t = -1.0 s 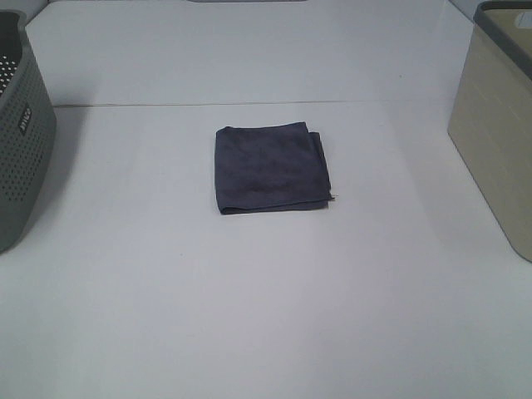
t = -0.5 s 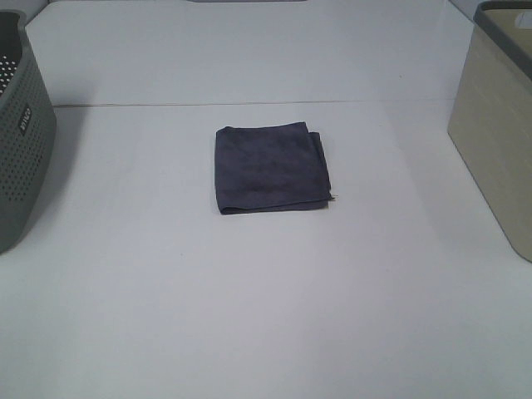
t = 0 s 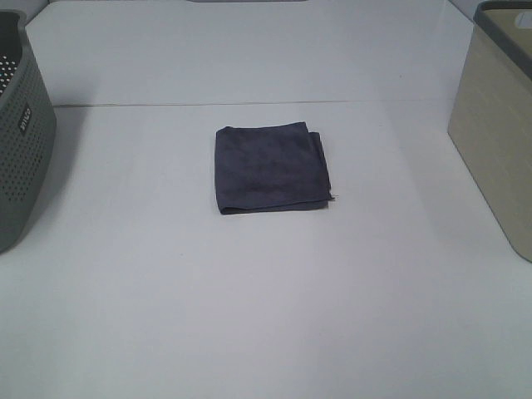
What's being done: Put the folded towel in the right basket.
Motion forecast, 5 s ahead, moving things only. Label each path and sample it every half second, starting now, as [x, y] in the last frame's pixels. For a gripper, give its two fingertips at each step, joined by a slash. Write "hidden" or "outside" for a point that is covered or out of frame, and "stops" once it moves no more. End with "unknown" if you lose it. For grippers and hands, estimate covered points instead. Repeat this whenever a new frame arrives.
black robot gripper: outside outside outside outside outside outside outside [350, 39]/[414, 70] [301, 114]/[352, 138] [282, 145]/[332, 165] [261, 146]/[314, 165]

